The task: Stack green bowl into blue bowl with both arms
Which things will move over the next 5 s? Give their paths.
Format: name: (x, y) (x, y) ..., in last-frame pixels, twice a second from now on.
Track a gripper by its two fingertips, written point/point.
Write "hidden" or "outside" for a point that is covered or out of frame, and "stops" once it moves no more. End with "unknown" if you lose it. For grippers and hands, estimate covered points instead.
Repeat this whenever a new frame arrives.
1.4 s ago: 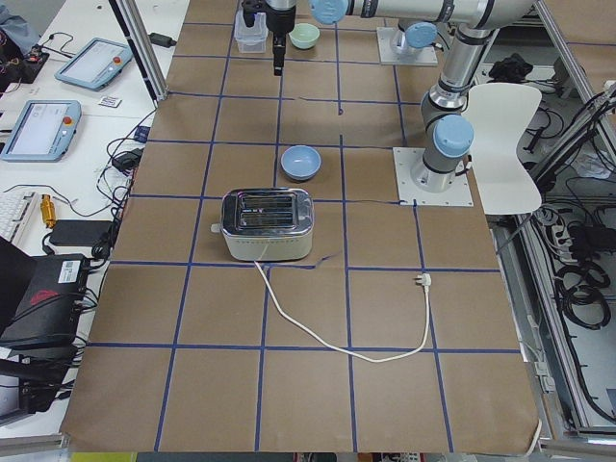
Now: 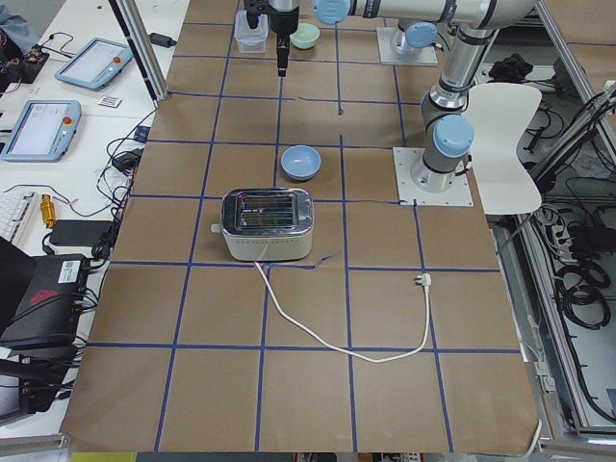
blue bowl: (300, 163) (300, 163) (300, 163) (300, 163) (300, 163) (300, 163) (300, 163) (300, 162) (299, 159) (298, 152) (296, 122)
left gripper: (282, 77)/(282, 73) (283, 77)/(283, 73) (283, 78)/(283, 74) (284, 78)/(284, 74) (283, 90)/(283, 85) (289, 122)/(289, 116) (296, 154)/(295, 147) (301, 181)/(300, 173) (299, 175)/(299, 169) (298, 166)/(298, 162) (300, 134)/(299, 131)
right gripper: outside outside outside outside outside outside outside (294, 38)/(294, 34) (298, 44)/(298, 39) stops

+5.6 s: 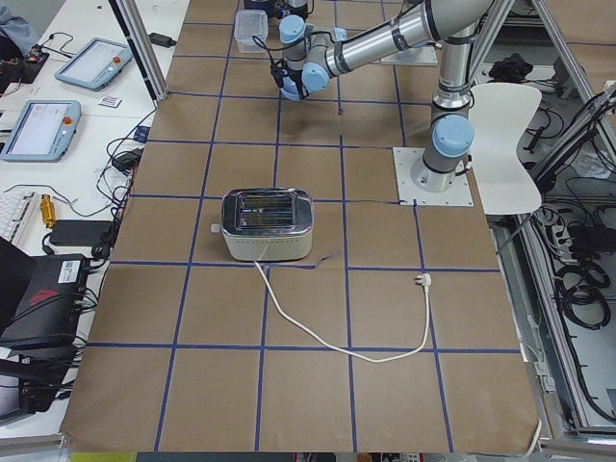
green bowl: hidden (296, 18) (296, 23) (294, 33) (293, 42) (296, 54) (301, 67) (303, 76) (304, 79) (304, 83) (304, 85)
left gripper: (302, 98)/(300, 95) (308, 99)/(306, 95) (304, 95)/(302, 91) (293, 89)/(292, 84) (281, 82)/(281, 76) (279, 79)/(279, 73) stops
right gripper: (299, 38)/(299, 35) (295, 31)/(295, 28) (291, 33)/(291, 31) (289, 43)/(289, 40) (287, 53)/(287, 50) (289, 65)/(289, 62) (294, 79)/(295, 75) (295, 82)/(296, 78) (291, 70)/(291, 65) (287, 58)/(287, 53) outside

